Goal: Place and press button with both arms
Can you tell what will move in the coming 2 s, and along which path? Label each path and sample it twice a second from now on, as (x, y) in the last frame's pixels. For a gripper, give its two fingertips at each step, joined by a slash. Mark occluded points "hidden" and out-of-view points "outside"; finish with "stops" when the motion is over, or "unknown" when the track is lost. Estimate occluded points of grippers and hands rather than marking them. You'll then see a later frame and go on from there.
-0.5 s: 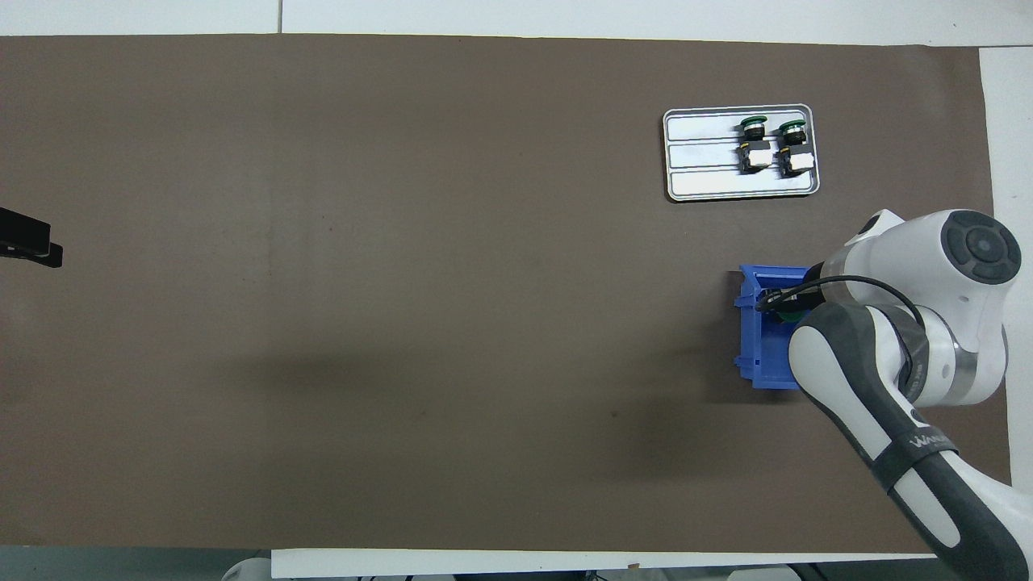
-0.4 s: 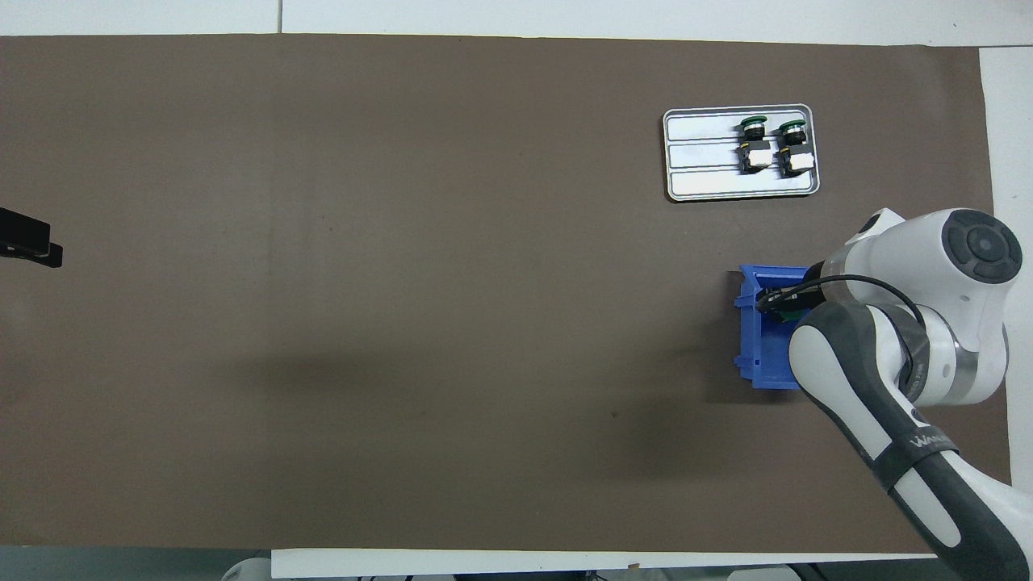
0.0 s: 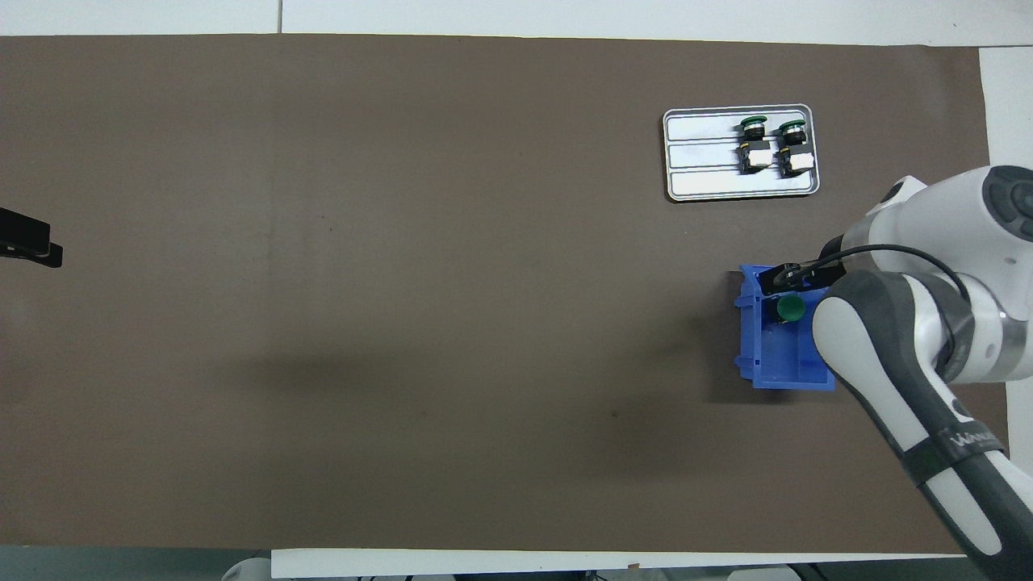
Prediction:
robot's right gripper: (827, 283)/(767, 289) (961, 225)/(875, 236) (984, 237)/(895, 246) (1017, 235)/(927, 240) (1026, 234)/(934, 239)

